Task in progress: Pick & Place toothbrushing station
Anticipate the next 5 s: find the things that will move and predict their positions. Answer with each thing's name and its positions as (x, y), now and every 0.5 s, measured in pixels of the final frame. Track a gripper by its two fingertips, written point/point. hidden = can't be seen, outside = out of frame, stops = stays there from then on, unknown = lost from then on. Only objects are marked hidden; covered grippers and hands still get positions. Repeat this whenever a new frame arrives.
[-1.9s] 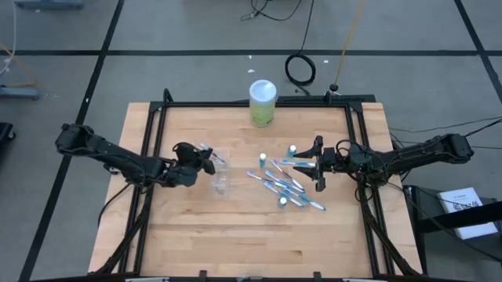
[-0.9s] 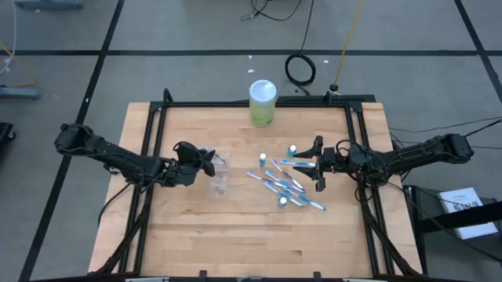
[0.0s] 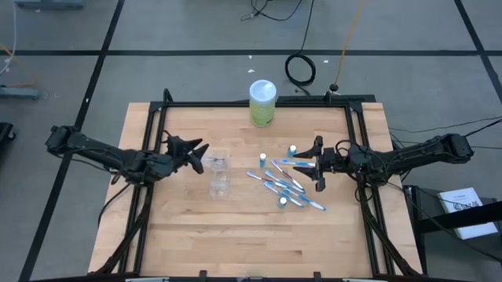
purple and white toothbrush: (287, 175) (287, 175) (287, 175) (287, 175) (287, 175) (287, 175) (288, 175) (286, 175) (282, 173) (277, 170) (274, 168)
robot's left gripper: (203, 139)/(208, 144) (214, 177)/(216, 183) (209, 158)/(212, 163) (205, 148)/(209, 152) (211, 148)/(215, 152) (214, 148)/(217, 153) (214, 148)/(217, 153) (214, 148)/(217, 153) (214, 148)/(217, 153) (224, 151)/(227, 157) (246, 154)/(249, 167)
robot's right gripper: (294, 167)/(293, 156) (293, 167)/(293, 157) (293, 167)/(293, 157) (293, 167)/(293, 157) (292, 169)/(292, 158) (286, 173)/(289, 164) (290, 180)/(293, 172) (293, 177)/(293, 177) (288, 172)/(288, 172) (276, 168)/(276, 168) (273, 167)/(273, 167)

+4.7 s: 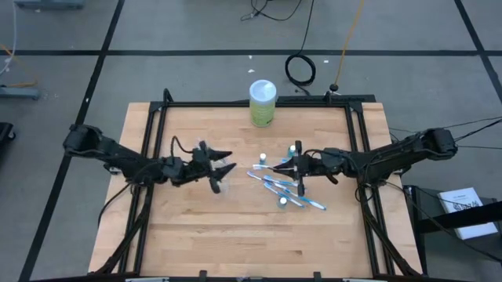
purple and white toothbrush: (275, 168) (274, 168) (274, 168) (263, 164) (237, 154) (220, 150) (212, 150) (207, 150) (212, 150) stops
robot's left gripper: (234, 153)/(237, 164) (259, 156)/(262, 169) (270, 159)/(272, 169) (271, 162)/(271, 163) (242, 144)/(242, 144) (213, 143)/(213, 143) (210, 142)/(210, 142) (205, 142)/(205, 142) (214, 145)/(214, 146) (216, 146)/(217, 147) (218, 146)/(219, 147)
robot's right gripper: (274, 169)/(274, 169) (273, 168)/(273, 167) (273, 169)/(273, 168) (273, 170)/(273, 167) (284, 167)/(284, 161) (289, 164)/(290, 159) stops

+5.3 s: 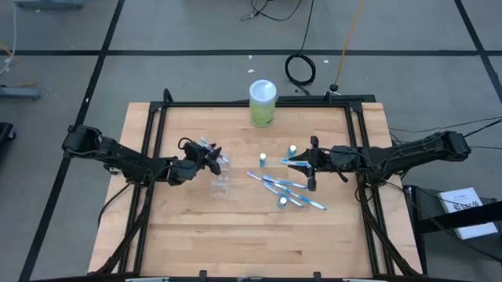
purple and white toothbrush: (266, 180) (266, 180) (266, 180) (266, 180) (266, 180) (266, 180) (266, 179) (262, 175) (254, 191) (251, 203) (251, 203)
small teal mouthwash bottle: (263, 161) (263, 161) (261, 159) (258, 158) (255, 157) stops
small teal mouthwash bottle: (282, 203) (282, 203) (282, 203) (282, 203) (282, 203) (282, 203) (283, 203) (284, 204) (284, 204) (291, 202) (296, 201)
blue and white toothbrush: (285, 183) (285, 183) (285, 183) (285, 183) (286, 182) (287, 180) (287, 173) (289, 170) hidden (289, 168) (289, 168)
robot's left gripper: (216, 144)/(221, 148) (210, 135)/(220, 143) (205, 132)/(214, 141) (206, 134)/(215, 142) (206, 135)/(215, 143) (206, 135)/(215, 143) (206, 136)/(215, 144) (211, 141)/(218, 150) (221, 146)/(229, 157) stops
robot's right gripper: (289, 165)/(289, 160) (289, 165)/(289, 160) (269, 179)/(269, 172) (253, 184)/(253, 175) (256, 181)/(257, 174) (262, 179)/(262, 178) (262, 177)/(262, 177) (257, 169)/(257, 169) (253, 172)/(253, 172) (258, 202)/(254, 192) (258, 200)/(253, 192)

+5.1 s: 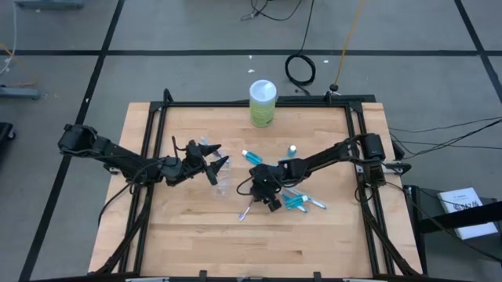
purple and white toothbrush: (252, 203) (249, 203) (260, 189) (265, 179) (269, 169) (272, 164) (272, 164) (270, 161) (262, 155) (240, 153) (218, 151)
robot's left gripper: (222, 146)/(228, 156) (222, 146)/(228, 156) (222, 146)/(228, 156) (227, 149)/(232, 162) (261, 156)/(263, 170) (267, 153)/(270, 169) (268, 151)/(270, 164) (270, 163)/(270, 163) (260, 148)/(260, 148) (223, 146)/(223, 146) (213, 148)/(213, 148)
robot's right gripper: (260, 200)/(256, 193) (263, 198)/(263, 197) (266, 184)/(266, 184) (272, 165)/(272, 164) (272, 165)/(272, 164) (272, 165)/(272, 164) (272, 164)/(272, 163) (272, 164)/(272, 163) (273, 168)/(273, 159) (283, 172)/(283, 160) (284, 172)/(284, 160)

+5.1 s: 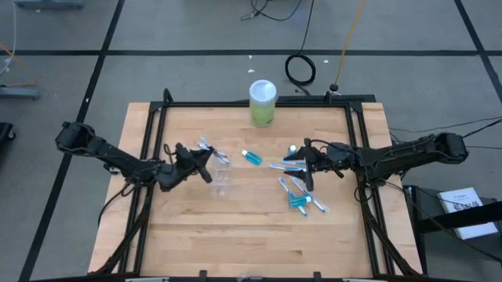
robot's left gripper: (213, 148)/(213, 148) (212, 148)/(213, 149) (218, 150)/(218, 150) (218, 149)/(221, 151) (220, 146)/(227, 155) (213, 139)/(221, 150) (212, 138)/(220, 148) (215, 164)/(219, 177) (203, 145)/(213, 154) (204, 140)/(214, 150) (204, 138)/(213, 148)
robot's right gripper: (284, 171)/(284, 159) (284, 171)/(284, 159) (284, 170)/(284, 159) (284, 170)/(284, 159) (289, 162)/(292, 150) (296, 157)/(301, 148) (295, 160)/(299, 152) (293, 161)/(298, 152) stops

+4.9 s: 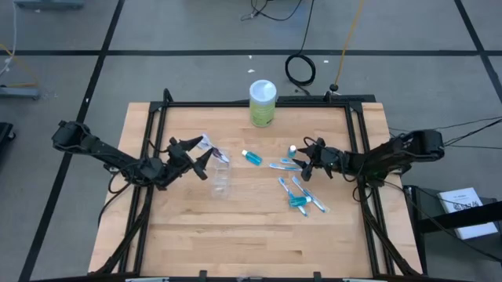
small teal mouthwash bottle: (292, 151) (292, 151) (287, 157) (280, 167) (272, 177) (271, 179) (271, 179) (271, 178) (246, 170) (226, 166) (220, 168)
robot's left gripper: (204, 138)/(213, 148) (204, 138)/(213, 148) (204, 138)/(214, 148) (216, 143)/(224, 155) (252, 160)/(256, 175) (269, 167)/(272, 183) (273, 170)/(275, 183) (274, 172)/(275, 176) (251, 162)/(253, 166) (220, 160)/(223, 164) (214, 161)/(217, 164)
robot's right gripper: (292, 159)/(296, 151) (285, 157)/(290, 149) (287, 155)/(289, 151) (278, 158)/(279, 155) (268, 181)/(268, 178) (268, 185)/(268, 181) (269, 185)/(268, 181) (269, 185)/(268, 181) (271, 186)/(271, 178) (276, 182)/(276, 174) (276, 183)/(276, 174)

